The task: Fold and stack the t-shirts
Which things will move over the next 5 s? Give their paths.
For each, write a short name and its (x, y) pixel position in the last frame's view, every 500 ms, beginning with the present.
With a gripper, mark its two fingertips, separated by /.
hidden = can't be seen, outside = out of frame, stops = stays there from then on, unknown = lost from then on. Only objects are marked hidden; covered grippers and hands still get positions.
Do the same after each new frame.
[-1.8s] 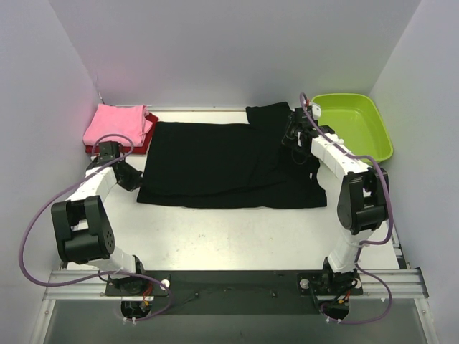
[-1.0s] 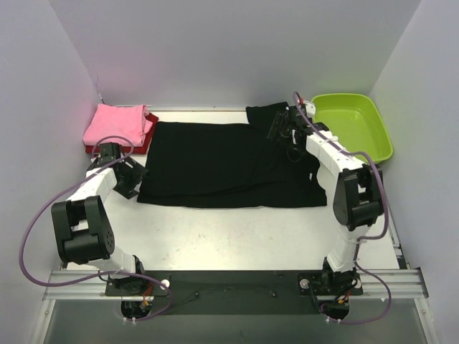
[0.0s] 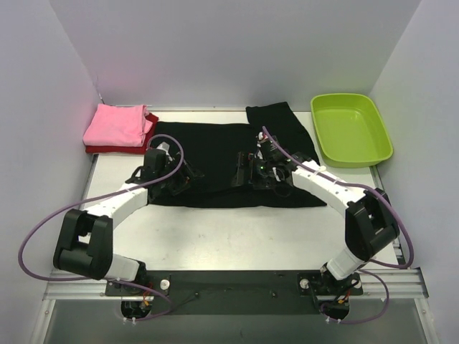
left gripper: (184, 191)/(203, 175) (187, 199)/(207, 183) (189, 206)/(211, 190) (189, 208)/(209, 194) (189, 209)/(210, 195) (188, 209)/(210, 196) (187, 210)/(209, 196) (186, 199)/(207, 184) (184, 190)/(205, 175) (179, 193)/(199, 177) (174, 195)/(194, 179)
right gripper: (233, 186)/(255, 188) (230, 188)/(252, 192) (227, 191)/(249, 195) (222, 195)/(244, 200) (221, 191)/(243, 196) (223, 182)/(243, 188) (220, 170)/(240, 177) (218, 176)/(239, 182) (217, 182)/(238, 188) (216, 188)/(237, 194) (216, 195)/(236, 201)

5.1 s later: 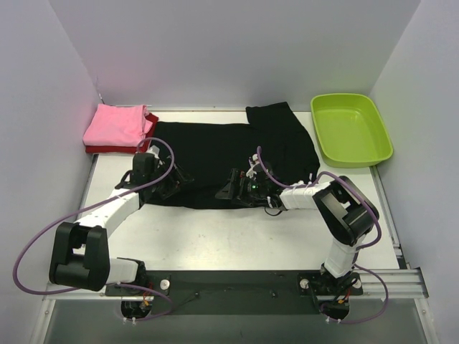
left gripper: (173, 196)/(193, 180) (166, 203)/(186, 188) (164, 195)/(184, 180) (160, 174)/(180, 159) (169, 168)/(187, 153) (178, 187)/(197, 173) (183, 201)/(203, 188) stops
right gripper: (216, 196)/(236, 203) (216, 196)/(236, 203) (216, 196)/(236, 203) (215, 196)/(235, 203) (218, 193)/(239, 200) (252, 179)/(272, 187) (274, 173)/(293, 181) (274, 173)/(292, 181) stops

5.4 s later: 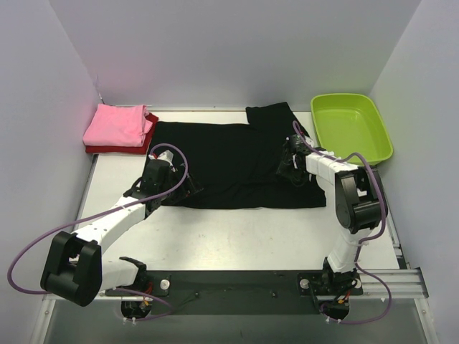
black t-shirt: (235, 161) (235, 161) (235, 161) (235, 161) (235, 161) (235, 161) (235, 161) (235, 169) (230, 181) stops
left gripper: (183, 201)/(203, 189) (183, 201)/(203, 189) (183, 201)/(203, 189) (182, 201)/(202, 189) (176, 201)/(196, 189) (168, 196)/(188, 185) (165, 200)/(185, 189) (160, 213)/(181, 200) (158, 233)/(179, 217) (168, 218)/(187, 205) (176, 205)/(195, 193)
right gripper: (278, 173)/(288, 178) (280, 174)/(287, 178) (273, 169)/(281, 174) (251, 153)/(266, 160) (255, 152)/(273, 158) (263, 178)/(283, 183) (266, 192)/(286, 198) (269, 205)/(289, 211) (268, 217)/(288, 222) (260, 202)/(280, 207) (259, 194)/(278, 199)

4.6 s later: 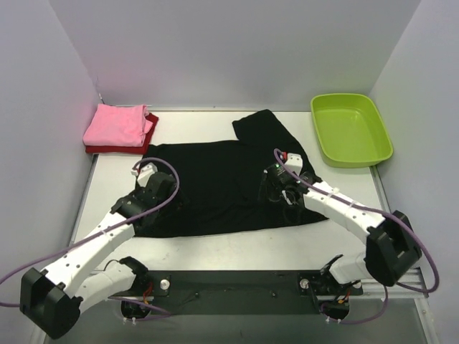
black t-shirt: (229, 182) (229, 182) (232, 186) (236, 195) (237, 196) (237, 196) (237, 199) (237, 204) stops
left gripper: (169, 216)/(189, 204) (177, 203)/(196, 191) (172, 202)/(192, 190) (170, 205)/(190, 193) (171, 210)/(192, 198) (172, 208)/(192, 197) (168, 219)/(188, 207) (166, 231)/(186, 217) (165, 223)/(185, 209) (169, 195)/(188, 183) (165, 194)/(184, 182)
right gripper: (259, 199)/(279, 204) (259, 193)/(278, 198) (264, 215)/(283, 221) (266, 233)/(286, 239) (258, 220)/(278, 225) (249, 221)/(268, 226) (249, 221)/(268, 226) (248, 218)/(267, 223) (251, 193)/(270, 199) (262, 156)/(280, 164) (264, 160)/(281, 168)

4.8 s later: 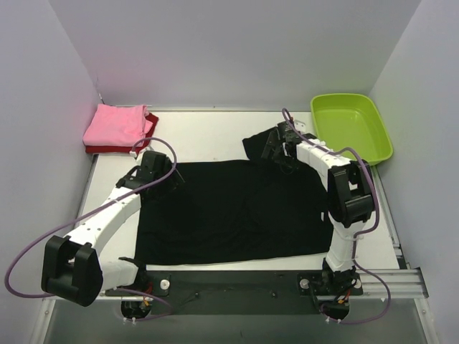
left gripper: (165, 193)/(184, 181) (163, 195)/(183, 183) (162, 198)/(181, 185) (157, 186)/(176, 172) (150, 167)/(167, 152) (150, 163)/(163, 154) (153, 162)/(162, 157) (153, 163)/(161, 159) (153, 165)/(162, 160) (156, 166)/(164, 162) (159, 167)/(165, 164)
right gripper: (263, 157)/(280, 165) (266, 166)/(284, 173) (270, 174)/(287, 182) (269, 175)/(287, 183) (265, 172)/(284, 179) (265, 176)/(285, 182) (264, 177)/(284, 184) (265, 181)/(284, 187) (267, 183)/(286, 190) (269, 181)/(288, 187) (271, 171)/(290, 178)

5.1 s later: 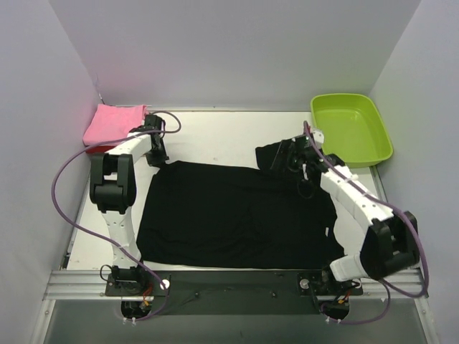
right gripper: (272, 169)/(290, 176) (275, 135)/(292, 145) (279, 136)/(295, 145) (284, 136)/(299, 146) (284, 137)/(301, 146) (282, 135)/(301, 142) (280, 134)/(301, 137) (283, 136)/(305, 141) (282, 138)/(300, 144) (286, 138)/(296, 143) (288, 140)/(293, 143)

